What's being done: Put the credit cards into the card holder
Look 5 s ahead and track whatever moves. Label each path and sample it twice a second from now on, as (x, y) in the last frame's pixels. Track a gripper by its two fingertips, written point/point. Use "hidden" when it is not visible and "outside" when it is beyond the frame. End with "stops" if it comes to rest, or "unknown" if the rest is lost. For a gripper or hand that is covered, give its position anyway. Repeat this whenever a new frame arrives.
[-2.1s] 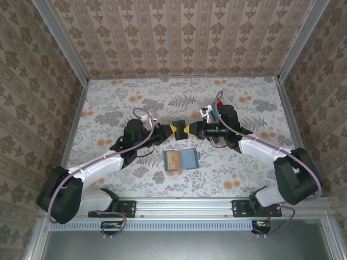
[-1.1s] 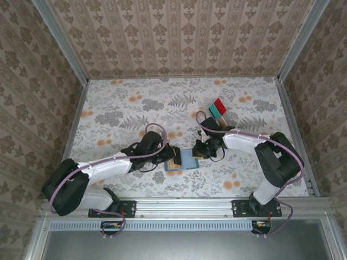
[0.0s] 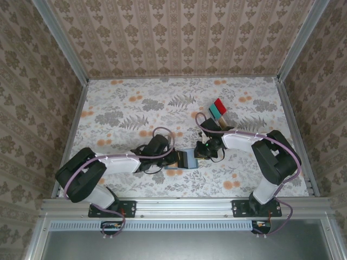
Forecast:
robot's left gripper: (178, 158)/(178, 158) (179, 157)/(179, 157) (179, 157)/(183, 156) (181, 156)/(186, 155) (180, 157)/(187, 155) (177, 157)/(187, 155) (179, 157)/(185, 156) (174, 153)/(184, 152) (169, 149)/(179, 148) (164, 148)/(176, 145) (163, 149)/(175, 145)
robot's right gripper: (196, 157)/(198, 158) (196, 157)/(197, 158) (194, 157)/(196, 157) (194, 157)/(196, 157) (194, 157)/(196, 157) (194, 157)/(196, 157) (194, 157)/(195, 157) (193, 155)/(196, 156) (203, 132)/(207, 132) (216, 128)/(220, 127) (217, 129)/(222, 128)

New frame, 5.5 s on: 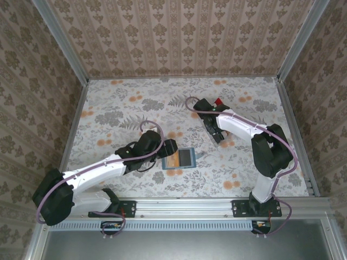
black credit card: (185, 158) (185, 158) (185, 158) (185, 158) (185, 158) (185, 158) (185, 158) (185, 158) (185, 157) (181, 155) (177, 155)
pale pink credit card: hidden hidden hidden (219, 134) (220, 133) (217, 136) (205, 146) (198, 153) (194, 154) (187, 152) (184, 150)
robot's left gripper: (162, 149)/(174, 145) (162, 149)/(174, 145) (162, 149)/(174, 145) (162, 150)/(174, 146) (161, 151)/(174, 147) (156, 150)/(168, 146) (150, 156)/(162, 150) (154, 158)/(164, 153) (158, 161)/(165, 158) (163, 160)/(169, 158) (160, 156)/(168, 152)
robot's right gripper: (220, 127)/(223, 126) (221, 127)/(222, 127) (219, 129)/(220, 128) (217, 130)/(220, 129) (218, 130)/(219, 129) (219, 128)/(220, 128) (203, 146)/(203, 146) (198, 153)/(199, 153) (195, 154)/(195, 154) (189, 150)/(189, 151) (185, 152)/(185, 152)

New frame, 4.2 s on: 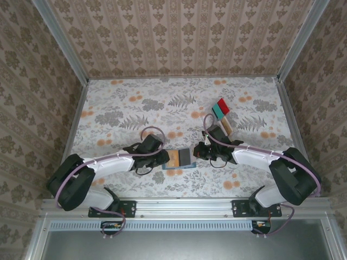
black credit card: (185, 157) (178, 154) (176, 156) (175, 158) (175, 158) (175, 158) (175, 158) hidden hidden hidden hidden
pale pink credit card: (194, 153) (182, 151) (185, 149) (188, 148) (185, 152) (182, 156) (182, 157) (178, 157) stops
robot's left gripper: (160, 160)/(166, 158) (164, 158)/(170, 156) (158, 156)/(167, 152) (160, 158)/(168, 155) (162, 160)/(169, 157) (163, 160)/(168, 158) (164, 159)/(169, 157) (164, 159)/(169, 157) (164, 159)/(170, 157) (164, 157)/(170, 155) (166, 155)/(170, 154)
robot's right gripper: (194, 153)/(194, 154) (185, 150)/(185, 150) (192, 149)/(192, 149) (190, 148)/(190, 148) (186, 156)/(186, 156) (184, 157)/(184, 157) (186, 157)/(186, 157) (182, 156)/(183, 156) (178, 157)/(181, 158) (181, 156)/(184, 157) (178, 157)/(181, 157)

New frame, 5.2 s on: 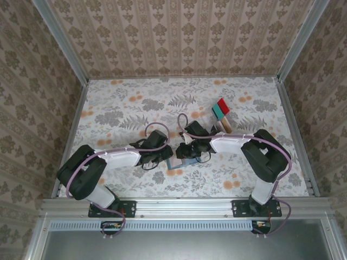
black credit card: (216, 134) (216, 134) hidden (216, 134) (216, 134) (216, 134) (216, 134) (209, 133) (206, 132) stops
robot's right gripper: (177, 157)/(179, 157) (179, 155)/(183, 155) (188, 146)/(192, 146) (217, 130)/(222, 130) (218, 130)/(223, 130) (218, 130)/(223, 130) (215, 132)/(220, 131) (215, 134)/(219, 131) (218, 132)/(222, 129) (219, 129)/(221, 128) (220, 128)/(220, 128)

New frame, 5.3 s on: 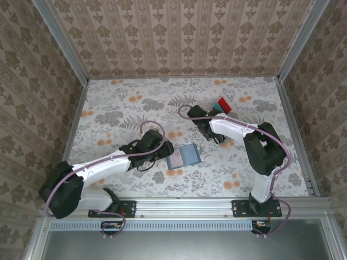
black credit card: (206, 133) (206, 133) (206, 133) (198, 135) (187, 137) (180, 137) (179, 136) (178, 136) (177, 134) stops
robot's left gripper: (160, 152)/(170, 148) (160, 153)/(171, 149) (160, 152)/(171, 148) (160, 149)/(170, 146) (167, 144)/(176, 139) (174, 138)/(179, 134) (176, 136)/(176, 136) (174, 136)/(177, 134) (174, 135)/(178, 130) (175, 134)/(176, 133) (175, 131)/(176, 130)
robot's right gripper: (218, 130)/(218, 129) (215, 132)/(217, 131) (215, 133)/(216, 133) (214, 129)/(215, 129) (188, 137)/(189, 137) (181, 136)/(182, 136) (183, 135)/(183, 135) (181, 134)/(181, 134) (180, 131)/(180, 131) stops

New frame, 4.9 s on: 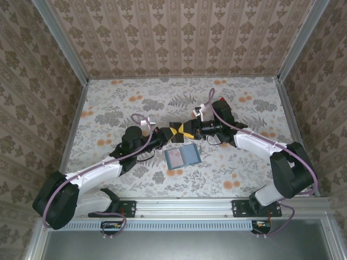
robot's left gripper: (175, 132)/(176, 131) (175, 132)/(176, 130) (174, 132)/(175, 130) (174, 132)/(174, 131) (174, 128)/(174, 128) (174, 128)/(174, 126) (172, 127)/(173, 127) (172, 125)/(172, 125) (173, 126)/(173, 124) (174, 127)/(174, 127) (174, 127)/(174, 127)
robot's right gripper: (179, 131)/(181, 133) (180, 132)/(181, 133) (181, 133)/(182, 134) (181, 132)/(182, 133) (178, 126)/(180, 129) (179, 128)/(181, 130) (181, 128)/(182, 129) (179, 124)/(181, 126) (178, 123)/(178, 123) (178, 125)/(178, 125) (177, 126)/(179, 129)

